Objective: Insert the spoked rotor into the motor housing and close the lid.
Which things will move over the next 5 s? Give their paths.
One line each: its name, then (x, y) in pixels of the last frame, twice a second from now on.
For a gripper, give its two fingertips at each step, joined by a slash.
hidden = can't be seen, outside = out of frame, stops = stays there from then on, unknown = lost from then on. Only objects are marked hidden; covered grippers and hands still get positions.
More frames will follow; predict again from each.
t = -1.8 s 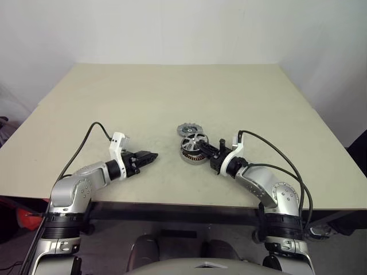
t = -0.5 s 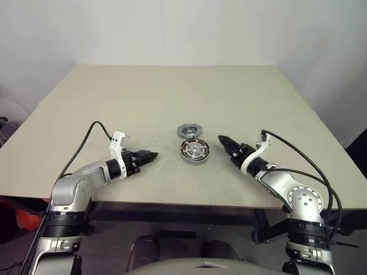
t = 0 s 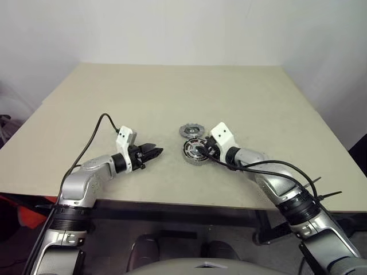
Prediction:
spoked rotor: (197, 150) (195, 150) (195, 151) (196, 150) (194, 149) (194, 149) (194, 149) (195, 148) (198, 144) (199, 142) (191, 149)
round grey motor housing: (197, 152) (195, 152) (195, 152) (196, 152) (194, 151) (194, 151) (194, 151) (195, 150) (197, 146) (198, 144) (191, 150)
grey hinged housing lid: (192, 131) (190, 131) (190, 132) (190, 132) (188, 131) (188, 131) (189, 131) (193, 131) (204, 130) (211, 130) (215, 146)
left gripper: (163, 149)/(157, 145) (163, 150)/(156, 146) (165, 150)/(158, 146) (168, 146)/(161, 142) (170, 144)/(164, 140) (169, 146)/(162, 142) (168, 146)/(161, 142) (167, 148)/(160, 145) (167, 150)/(159, 147) (168, 151)/(159, 149) (164, 152)/(155, 150)
right gripper: (196, 148)/(205, 138) (192, 146)/(201, 136) (192, 151)/(200, 140) (207, 149)/(204, 131) (210, 154)/(200, 137) (211, 153)/(200, 136) (212, 155)/(200, 139) (212, 156)/(202, 140) (214, 153)/(206, 140) (216, 152)/(207, 140) (199, 160)/(195, 147)

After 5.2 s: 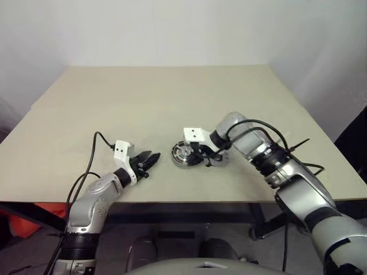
spoked rotor: (186, 152) (181, 144) (184, 148) stops
round grey motor housing: (186, 154) (181, 146) (184, 150) stops
grey hinged housing lid: (215, 156) (209, 149) (213, 154) (215, 154) (214, 154) (212, 154) (203, 150) (193, 145) (186, 143) stops
left gripper: (161, 153)/(152, 151) (159, 155)/(150, 153) (161, 148)/(153, 146) (172, 143)/(165, 140) (171, 147)/(165, 143) (170, 150)/(164, 146) (167, 146)/(160, 143) (164, 142)/(156, 138) (162, 140)/(154, 136) (162, 142)/(155, 139) (162, 144)/(154, 140)
right gripper: (188, 163)/(187, 152) (179, 154)/(179, 144) (181, 135)/(183, 125) (217, 150)/(219, 154) (214, 150)/(218, 161) (210, 151)/(218, 168) (201, 137)/(208, 154) (191, 122)/(198, 138) (182, 126)/(192, 131) (176, 145)/(192, 131) (175, 140)/(191, 128)

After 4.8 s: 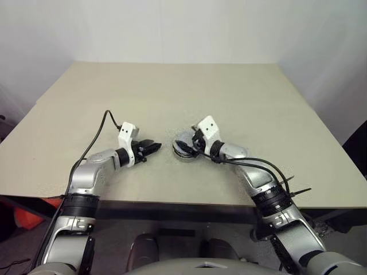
left gripper: (162, 144)/(154, 140) (163, 144)/(155, 140) (162, 143)/(154, 140) (162, 144)/(154, 141) (161, 145)/(154, 142) (161, 146)/(153, 142) (161, 146)/(153, 143) (161, 145)/(154, 142) (161, 146)/(153, 142) (162, 145)/(154, 143) (178, 141)/(172, 141)
right gripper: (175, 141)/(191, 127) (175, 139)/(192, 128) (178, 143)/(191, 133) (179, 142)/(192, 132) (179, 149)/(191, 138) stops

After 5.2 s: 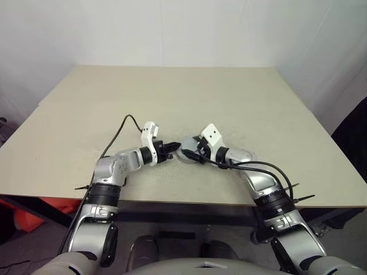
round grey motor housing: (189, 151) (191, 152) (192, 152) (188, 153) (184, 154) (185, 141) (187, 118) (169, 121) (158, 126) (155, 128) (148, 131)
grey hinged housing lid: (189, 148) (191, 149) (192, 149) (188, 150) (184, 151) (185, 138) (187, 115) (169, 118) (158, 124) (155, 127) (148, 129)
left gripper: (181, 144)/(176, 144) (182, 146)/(177, 146) (182, 147)/(177, 147) (179, 145)/(173, 153) (173, 146)/(171, 159) (160, 138)/(159, 149) (142, 121)/(139, 131) (147, 116)/(146, 127) (157, 114)/(154, 128) (159, 117)/(156, 131) (151, 121)/(149, 134)
right gripper: (181, 150)/(193, 137) (189, 151)/(203, 137) (201, 148)/(209, 145) (197, 144)/(205, 153) (186, 147)/(196, 158) (185, 135)/(192, 147) (188, 112)/(192, 127) (171, 115)/(176, 129) (160, 120)/(165, 133) (157, 114)/(165, 129) (159, 105)/(168, 121)

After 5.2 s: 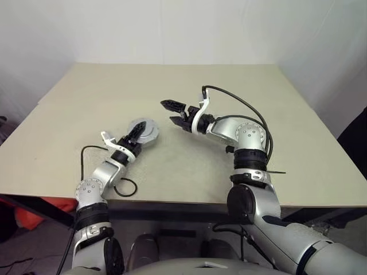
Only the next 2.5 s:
round grey motor housing: (143, 132) (91, 136) (94, 139) (92, 140) (95, 140) (91, 142)
grey hinged housing lid: (143, 130) (90, 133) (93, 136) (91, 137) (94, 137) (89, 139)
left gripper: (146, 121)/(144, 135) (91, 124)/(93, 137) (95, 121)/(97, 140) (69, 113)/(70, 135) (150, 121)/(132, 114) (173, 135)/(157, 123)
right gripper: (161, 102)/(169, 117) (175, 125)/(179, 129) (173, 128)/(177, 132) (172, 126)/(176, 129) (197, 132)/(211, 118) (205, 132)/(220, 117)

